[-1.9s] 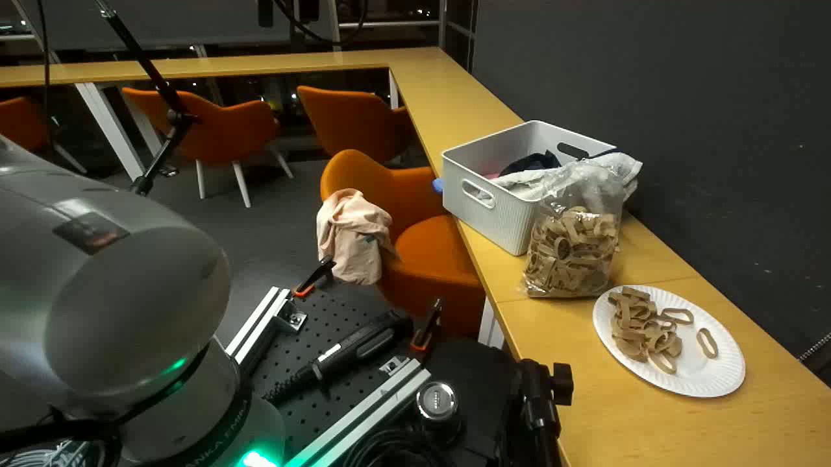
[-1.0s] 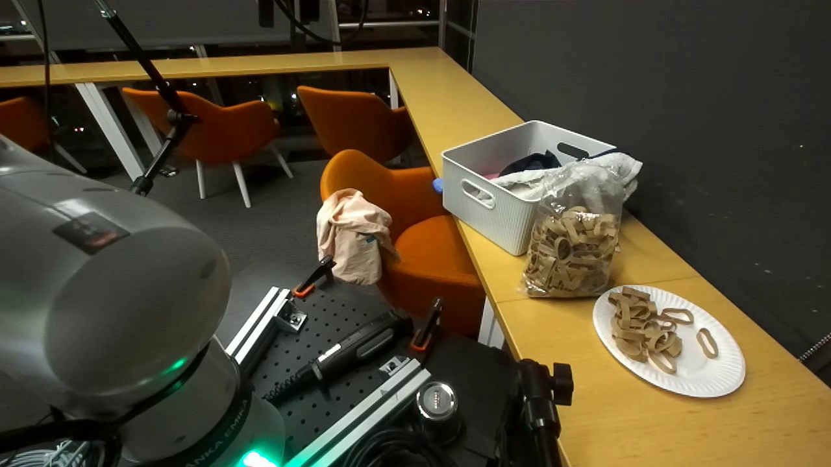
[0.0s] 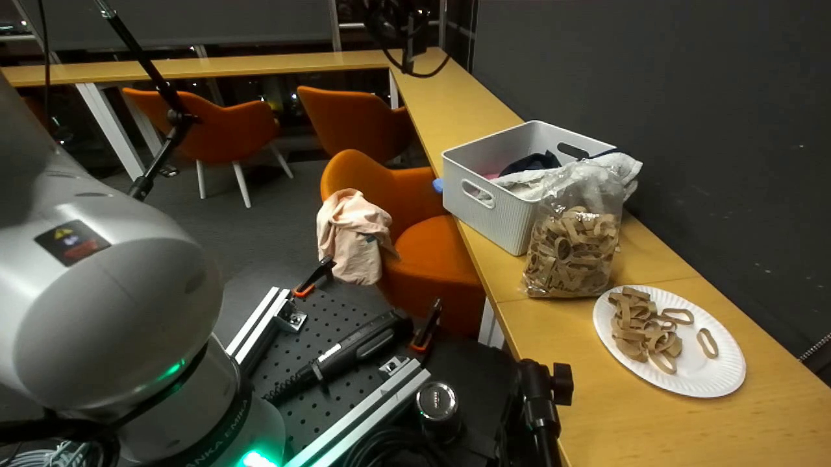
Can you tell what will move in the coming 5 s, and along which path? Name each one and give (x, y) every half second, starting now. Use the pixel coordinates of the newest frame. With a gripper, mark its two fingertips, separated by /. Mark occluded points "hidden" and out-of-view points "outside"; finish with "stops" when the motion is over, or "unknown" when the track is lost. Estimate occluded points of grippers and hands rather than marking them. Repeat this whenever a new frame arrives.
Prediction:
gripper: (408, 71)/(382, 47) (493, 92)/(467, 66) (544, 112)/(518, 83) (555, 109)/(527, 81) (641, 118)/(608, 91) (716, 192)/(681, 164) (690, 262)/(665, 229) (681, 322)/(663, 284) (654, 341)/(643, 302) (633, 345)/(627, 305) (635, 344)/(631, 305)

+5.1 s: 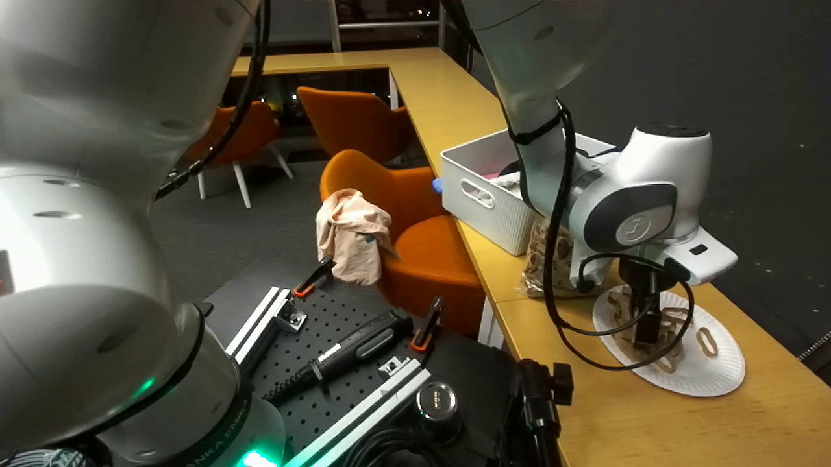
large bunch of tan rubber bands: (645, 333) (646, 333) (649, 335) (661, 332) (688, 303) (671, 258) (620, 211) (569, 164) (555, 161) (582, 178) (597, 181)
pair of tan rubber bands: (670, 318) (670, 318) (677, 323) (682, 329) stops
gripper: (640, 346)/(635, 307) (640, 357)/(636, 319) (643, 351)/(641, 326) (648, 336)/(648, 332) (683, 313)/(683, 309) (705, 234)/(705, 231) (650, 145)/(648, 143) (569, 150)/(567, 148) (550, 163)/(549, 160) (588, 184)/(587, 182) (604, 184)/(603, 181)

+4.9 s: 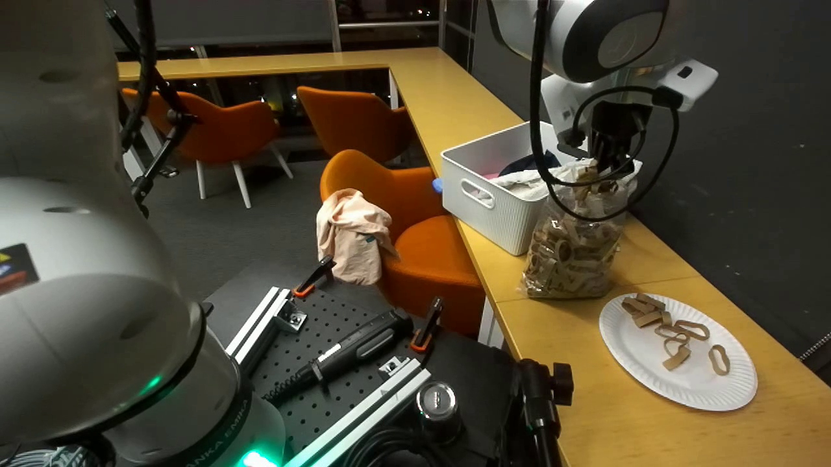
large bunch of tan rubber bands: (596, 182) (600, 181) (600, 181) (598, 189) (597, 198) (596, 203) (594, 207) (591, 213) (590, 215) (586, 215) (583, 215)
gripper: (599, 188)/(598, 186) (612, 180)/(611, 178) (605, 188)/(604, 185) (613, 203)/(612, 201) (591, 209)/(589, 206) (599, 213)/(598, 211) (590, 220)/(589, 218) (608, 222)/(599, 202) (617, 214)/(604, 180) (622, 181)/(611, 145) (658, 176)/(644, 139)

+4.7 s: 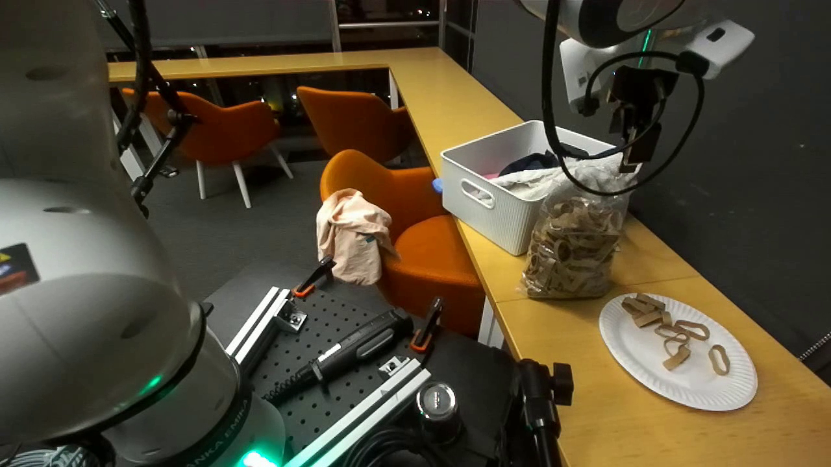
white paper plate: (678, 352) (678, 352) (678, 352) (678, 352) (678, 352) (678, 352) (682, 355) (692, 360) (682, 351) (669, 337) (669, 337)
small bunch of tan rubber bands: (648, 314) (648, 314) (648, 314) (648, 314) (648, 314) (648, 314) (652, 314) (662, 316) (653, 305) (648, 279) (675, 247)
pair of tan rubber bands: (683, 331) (683, 331) (683, 331) (683, 331) (683, 331) (683, 331) (686, 334) (694, 338) (681, 326) (667, 315) (667, 315)
gripper: (627, 170)/(615, 134) (681, 196)/(664, 157) (693, 282)/(676, 242) (677, 325)/(663, 286) (662, 325)/(652, 288) (661, 332)/(652, 295) (661, 335)/(654, 304) (664, 322)/(661, 311) (649, 306)/(649, 304) (644, 282)/(644, 281) (681, 254)/(681, 252)

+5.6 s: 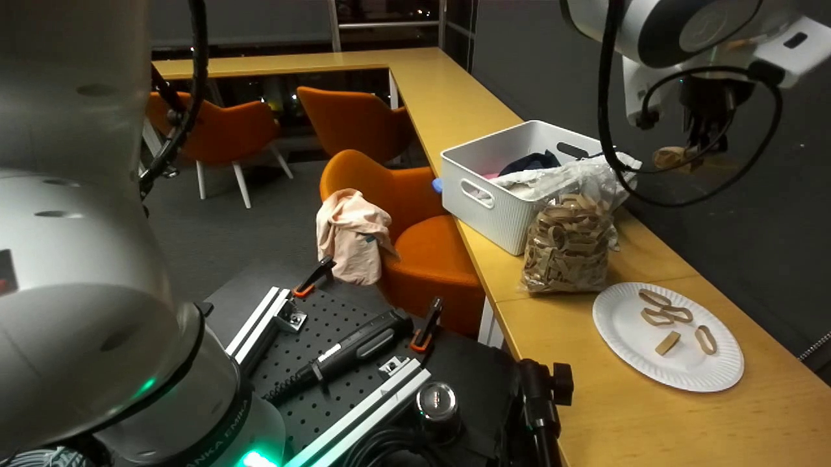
small bunch of tan rubber bands: (686, 160) (599, 128) (557, 141) (565, 164) (590, 177) (599, 186) (596, 193) (588, 200) (583, 203) stops
gripper: (692, 164)/(691, 162) (601, 130)/(601, 128) (558, 146)/(557, 144) (564, 170)/(563, 169) (593, 186)/(592, 185) (605, 193)/(605, 191) (604, 199)/(600, 182) (619, 186)/(610, 151) (662, 179)/(651, 141) (725, 262)/(706, 220) (698, 322)/(680, 280)

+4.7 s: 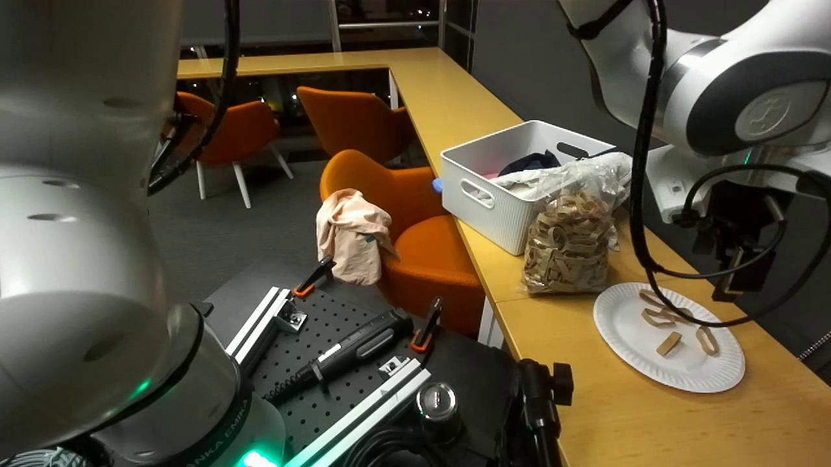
pair of tan rubber bands: (667, 315) (667, 315) (667, 315) (667, 315) (667, 315) (667, 315) (668, 316) (672, 315) (682, 295) (697, 248) (706, 221)
gripper: (722, 298)/(701, 255) (680, 337)/(665, 296) (665, 342)/(654, 303) (668, 332)/(658, 296) (665, 330)/(655, 295) (674, 331)/(665, 300) (672, 326)/(668, 315) (673, 320)/(673, 320) (677, 304)/(676, 303) (694, 269)/(694, 268) (694, 185)/(694, 184)

